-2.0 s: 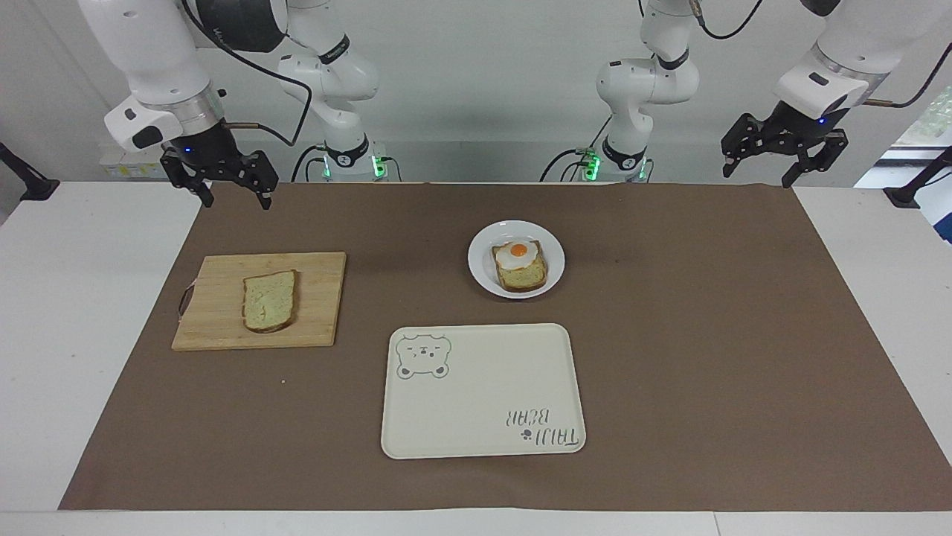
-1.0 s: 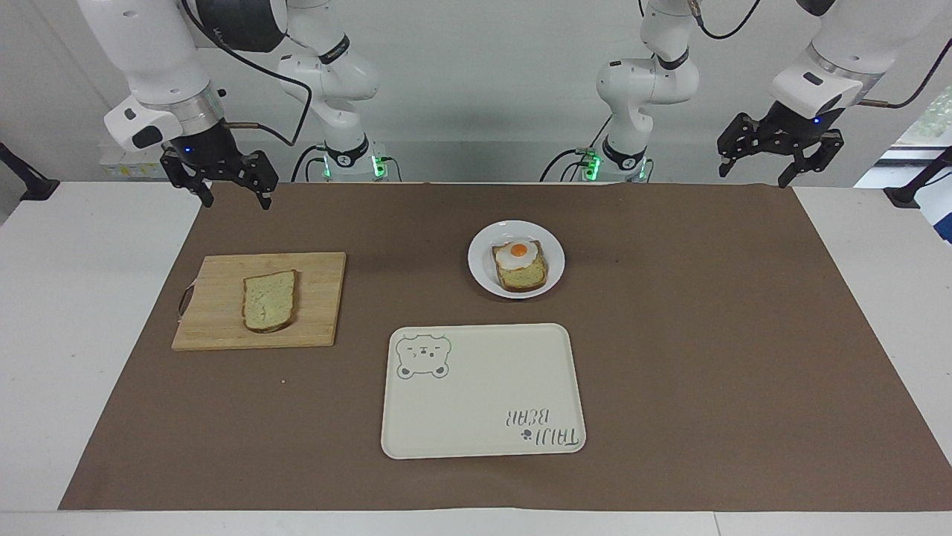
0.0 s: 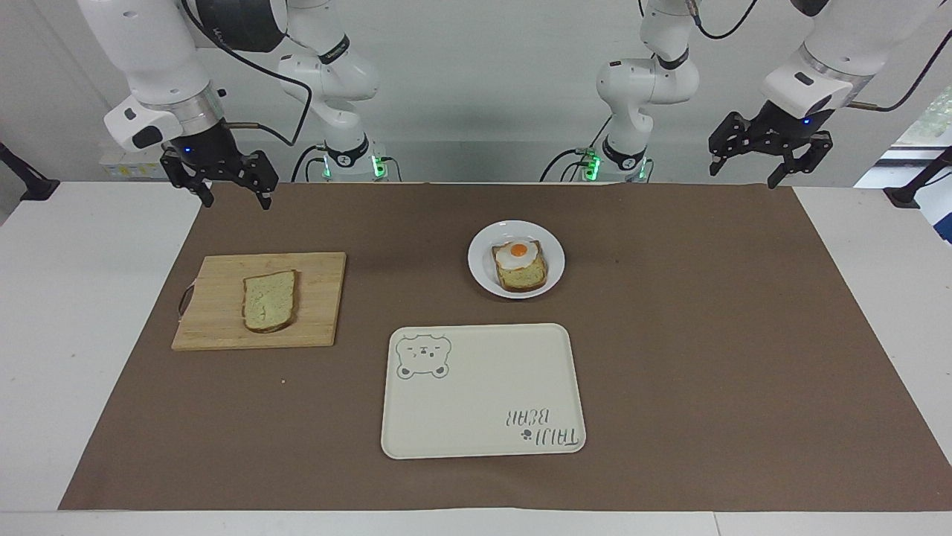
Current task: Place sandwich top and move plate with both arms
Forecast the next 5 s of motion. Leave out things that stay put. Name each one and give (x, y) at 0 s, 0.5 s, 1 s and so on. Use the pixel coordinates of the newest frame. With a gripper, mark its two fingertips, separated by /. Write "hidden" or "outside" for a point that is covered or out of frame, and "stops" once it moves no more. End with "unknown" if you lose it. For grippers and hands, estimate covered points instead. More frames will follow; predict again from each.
robot's right gripper: (212, 202)/(265, 205) (213, 202)/(266, 204) (214, 202)/(267, 204) (210, 202)/(263, 204) (190, 215)/(242, 215) (200, 252)/(248, 249) (207, 276)/(252, 271) (219, 293)/(256, 288) (241, 299)/(263, 295) (249, 298)/(253, 297) (250, 293)/(253, 292)

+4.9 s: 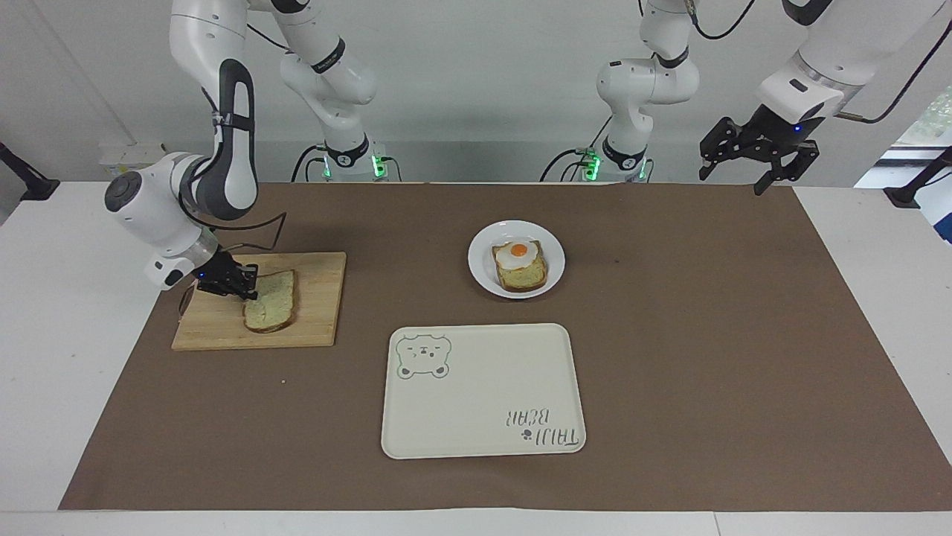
plain bread slice: (269, 301) (278, 297) (286, 295) (336, 290) (405, 283) (457, 280) (514, 259) stops
robot's left gripper: (705, 176)/(756, 190) (705, 176)/(756, 190) (705, 176)/(756, 190) (705, 177)/(756, 190) (705, 177)/(757, 190) (706, 177)/(757, 190) (705, 177)/(757, 190) (703, 176)/(753, 189) (696, 180)/(745, 194) (661, 205)/(701, 221) (621, 226)/(651, 244)
robot's right gripper: (251, 294)/(254, 293) (254, 290)/(257, 289) (266, 288)/(269, 287) (309, 284)/(312, 283) (386, 280)/(389, 278) (461, 274)/(464, 272) (502, 255)/(505, 253) (499, 253)/(501, 252) (489, 253)/(515, 245) (479, 258)/(514, 245) (433, 279)/(472, 264)

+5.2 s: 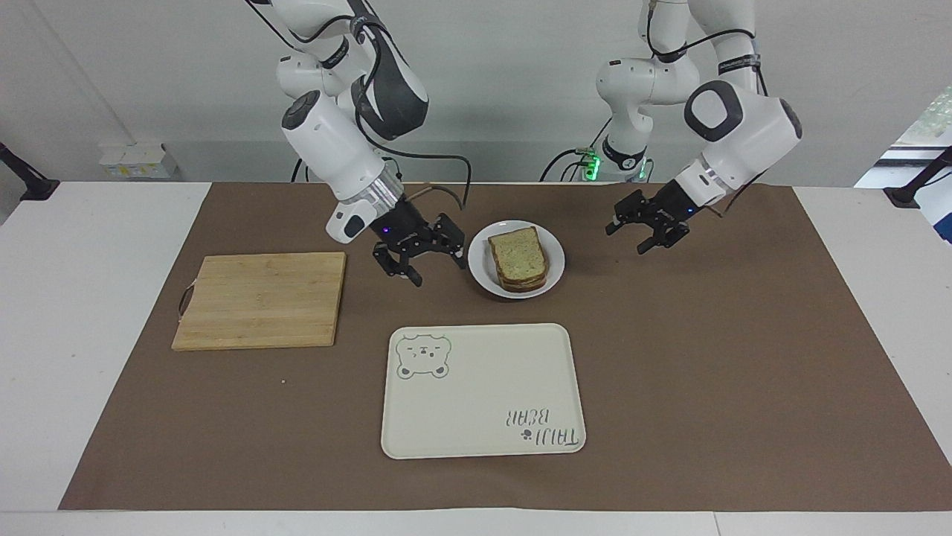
plain bread slice: (518, 255) (518, 255) (518, 255) (518, 255) (518, 255) (515, 255) (509, 260) (504, 277) (502, 316) (491, 341) (482, 352)
white round plate: (516, 259) (516, 259) (516, 259) (516, 259) (516, 259) (514, 259) (509, 262) (507, 280) (504, 320) (494, 344) (485, 355)
toast with fried egg: (519, 265) (519, 265) (519, 265) (519, 265) (519, 265) (517, 265) (513, 268) (510, 286) (509, 326) (500, 351) (490, 363)
robot's left gripper: (598, 239)/(627, 256) (576, 251)/(605, 266) (575, 253)/(604, 268) (557, 263)/(586, 277) (555, 264)/(573, 273) (549, 265)/(553, 267) (549, 264)/(552, 265) (550, 275)/(551, 276) (555, 318)/(556, 319) (548, 338)/(549, 338) (533, 348)/(534, 349)
robot's right gripper: (410, 286)/(452, 271) (345, 275)/(394, 264) (280, 243)/(330, 241) (241, 209)/(293, 210) (233, 211)/(286, 212) stops

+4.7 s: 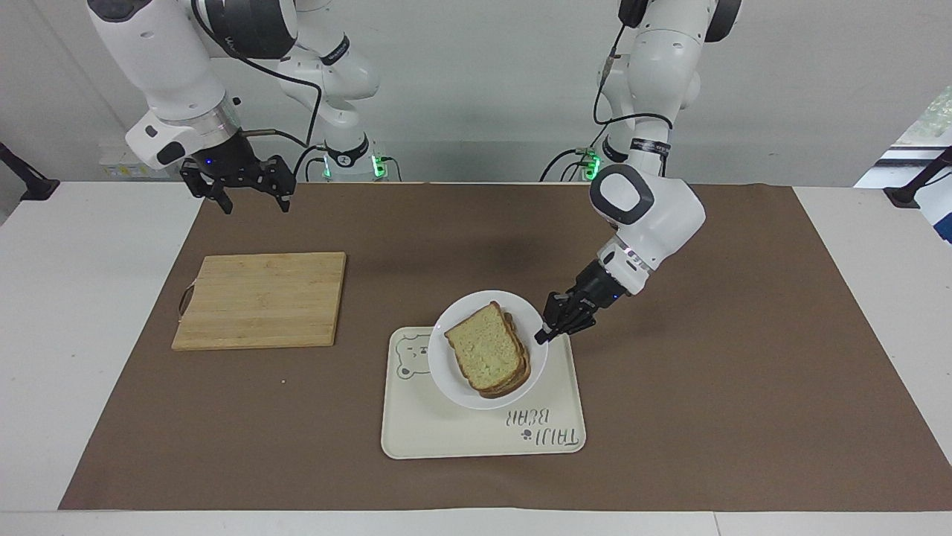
plain bread slice: (485, 347) (478, 358) (474, 366) stops
white round plate: (488, 350) (482, 361) (478, 369) stops
toast with fried egg: (494, 357) (487, 368) (482, 376) stops
robot's left gripper: (540, 342)/(541, 343) (528, 353)/(530, 353) (519, 361)/(526, 363) (515, 352)/(546, 363) (559, 320)/(590, 336) (622, 271)/(661, 285) (669, 245)/(718, 254) (697, 228)/(750, 234) (735, 210)/(790, 215) (740, 206)/(796, 211) (745, 205)/(800, 211)

